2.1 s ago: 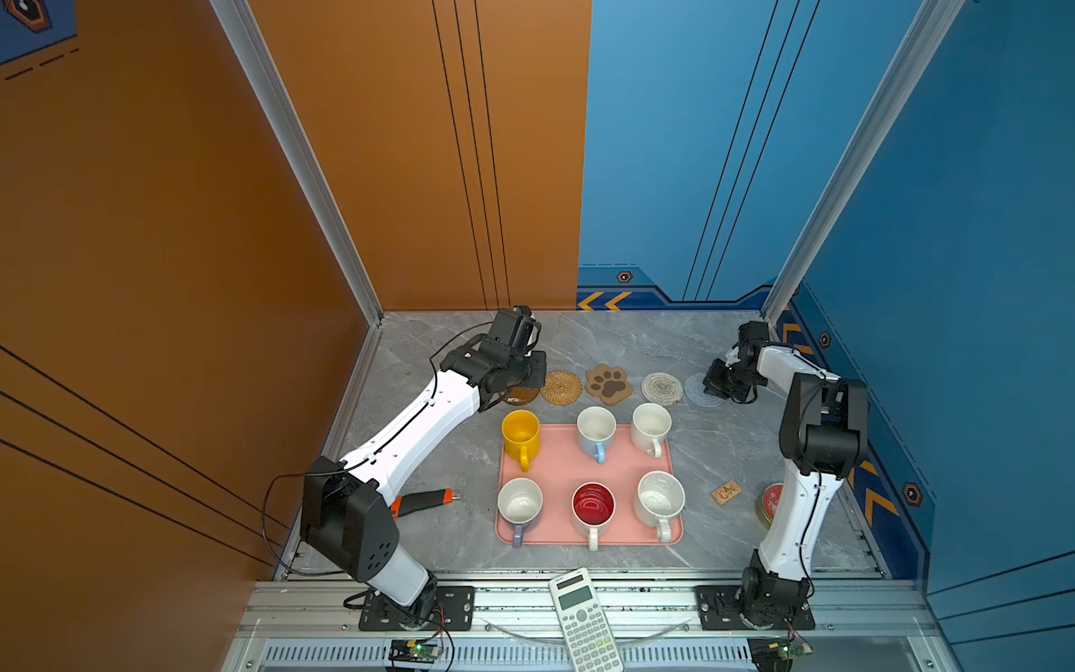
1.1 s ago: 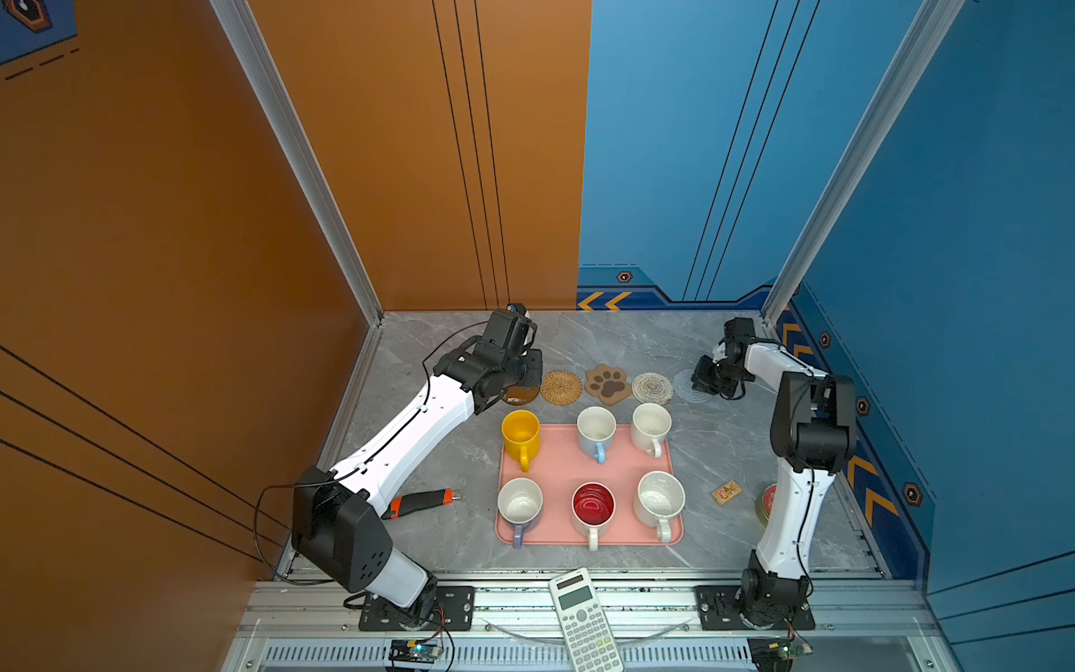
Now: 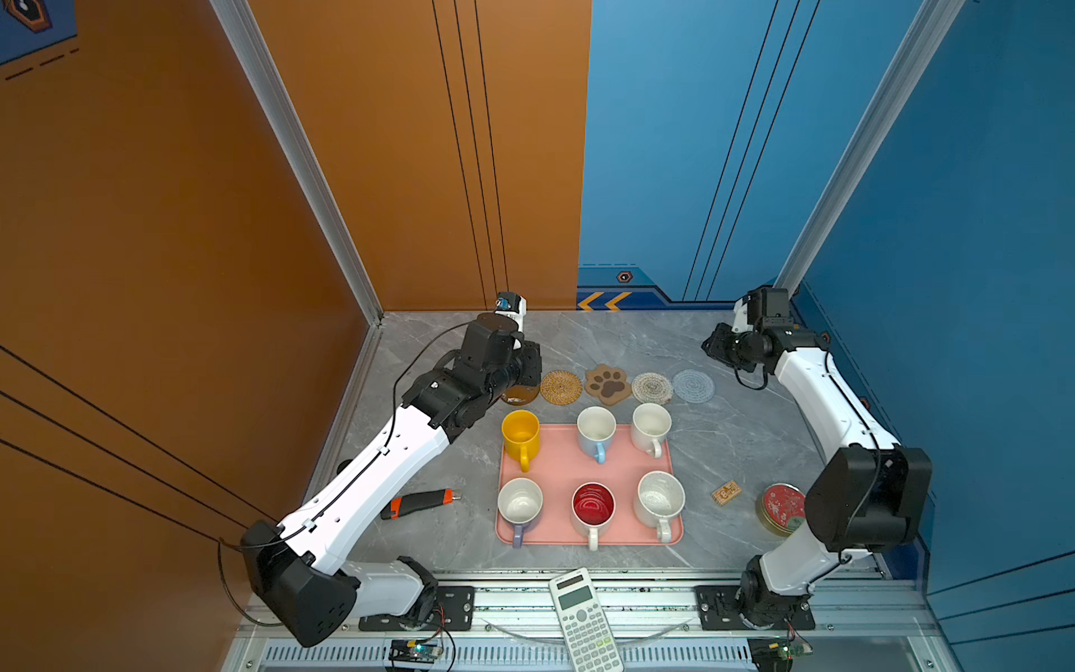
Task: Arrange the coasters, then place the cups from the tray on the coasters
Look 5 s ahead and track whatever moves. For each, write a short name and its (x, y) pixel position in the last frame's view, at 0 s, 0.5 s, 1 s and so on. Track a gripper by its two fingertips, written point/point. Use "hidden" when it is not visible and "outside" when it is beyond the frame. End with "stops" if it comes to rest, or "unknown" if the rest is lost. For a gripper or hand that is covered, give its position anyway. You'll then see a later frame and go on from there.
white speckled mug: (650, 428) (650, 428) (650, 428) (650, 428) (650, 428) (650, 428) (650, 428) (650, 428) (650, 428) (651, 427) (661, 410)
robot's left gripper: (529, 347)/(540, 349) (514, 363)/(541, 367) (494, 398)/(536, 406) (495, 394)/(540, 402) (489, 393)/(533, 400) (485, 395)/(529, 400) stops
robot's right gripper: (704, 346)/(715, 351) (692, 374)/(721, 379) (677, 416)/(712, 416) (661, 435)/(702, 434) (653, 440)/(694, 440) (645, 443)/(679, 444) (644, 444)/(666, 445) (646, 446)/(661, 447) stops

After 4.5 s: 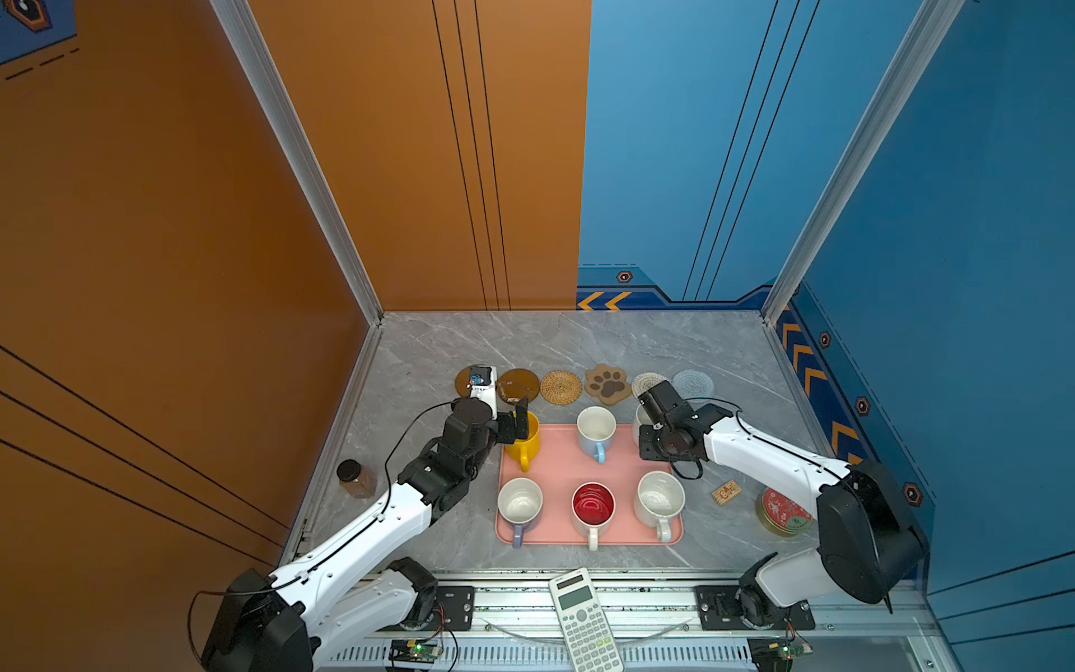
white speckled mug: (650, 428) (660, 411) (671, 394) (684, 379) (703, 368) stops
robot's right gripper: (650, 448)/(654, 448) (652, 447)/(656, 447) (656, 432)/(660, 432) (690, 398)/(694, 399) (701, 386)/(705, 387) stops

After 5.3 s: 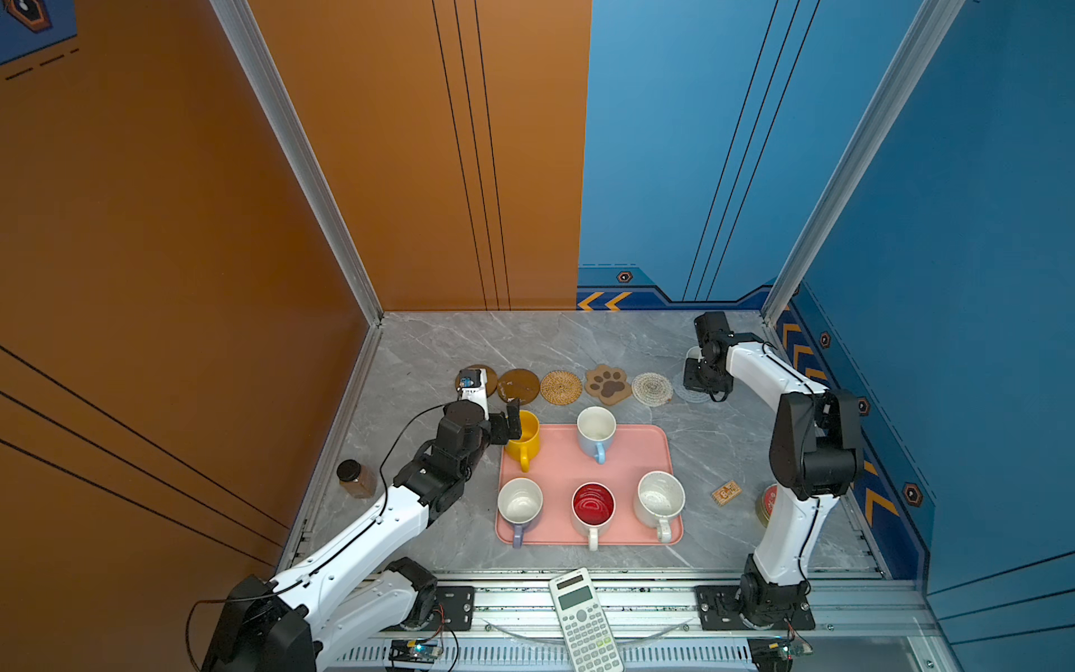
robot's right gripper: (697, 386)/(702, 387) (693, 385)/(701, 386) (687, 385)/(712, 389) (673, 375)/(709, 377) (664, 381)/(696, 387) (677, 384)/(712, 392) (711, 375)/(743, 394) (750, 394)/(763, 406) (745, 400)/(746, 400) (724, 393)/(729, 397) (724, 397)/(732, 403)

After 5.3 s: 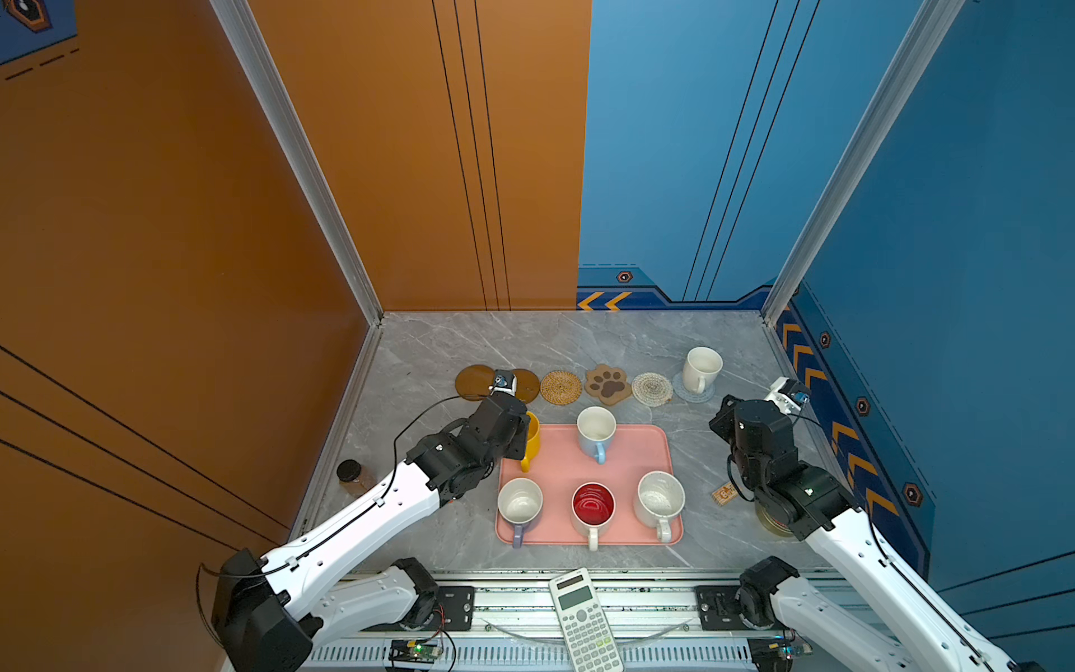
robot's left gripper: (500, 419)/(524, 423) (514, 441)/(538, 446) (517, 449)/(540, 453) (518, 454)/(537, 457) (518, 458)/(534, 460) (518, 454)/(532, 456) (518, 456)/(530, 457) (523, 455)/(529, 456) (524, 453)/(531, 454) stops

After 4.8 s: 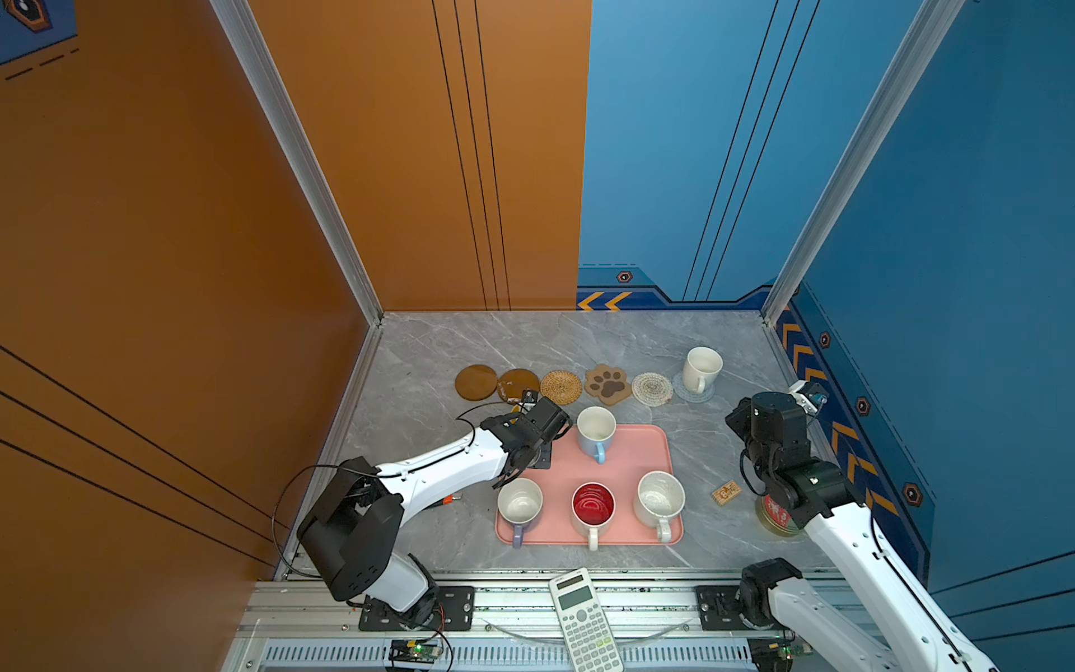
robot's left gripper: (525, 448)/(532, 449) (519, 442)/(526, 443) (504, 424)/(511, 424) (491, 402)/(497, 402) (484, 390)/(490, 389) (481, 385)/(487, 384) (478, 386)/(484, 385) stops
robot's right gripper: (744, 402)/(753, 410) (744, 402)/(753, 411) (743, 403)/(752, 412) (735, 405)/(744, 413) (733, 406)/(741, 414) (729, 407)/(738, 415) stops

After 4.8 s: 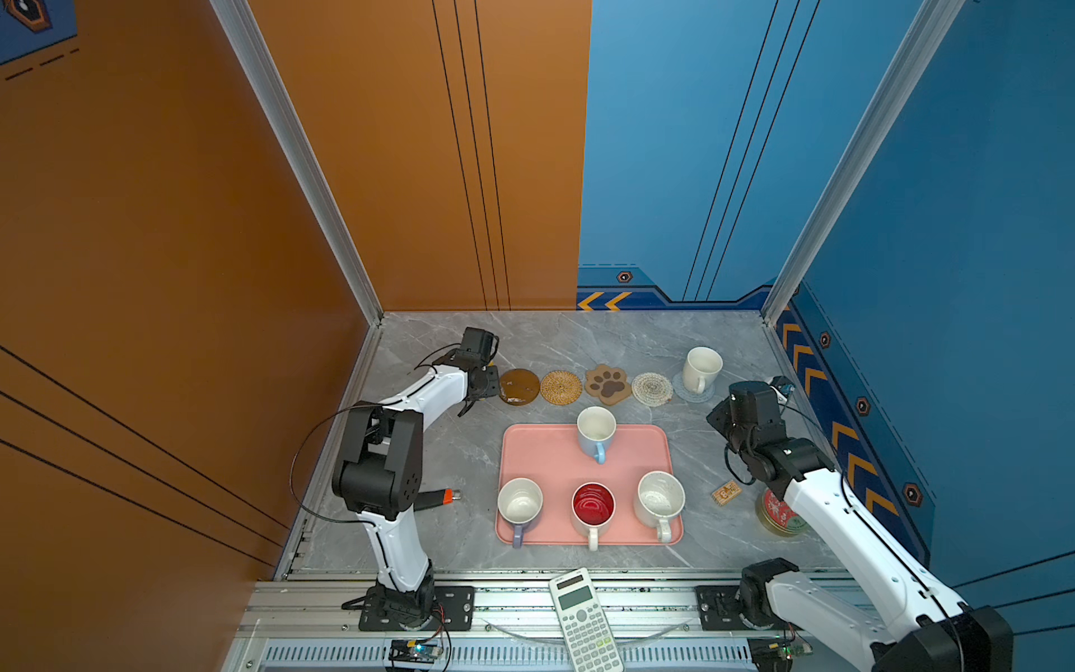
robot's left gripper: (474, 387)/(489, 385) (468, 380)/(490, 376) (484, 378)/(515, 376) (498, 399)/(529, 400) (494, 397)/(527, 398) (486, 398)/(519, 398) stops
robot's right gripper: (721, 407)/(730, 414) (718, 405)/(730, 415) (707, 399)/(724, 413) (679, 390)/(697, 403) (645, 395)/(666, 402) (612, 446)/(636, 446) (599, 466)/(623, 462) (597, 459)/(619, 455) (594, 456)/(615, 452) stops

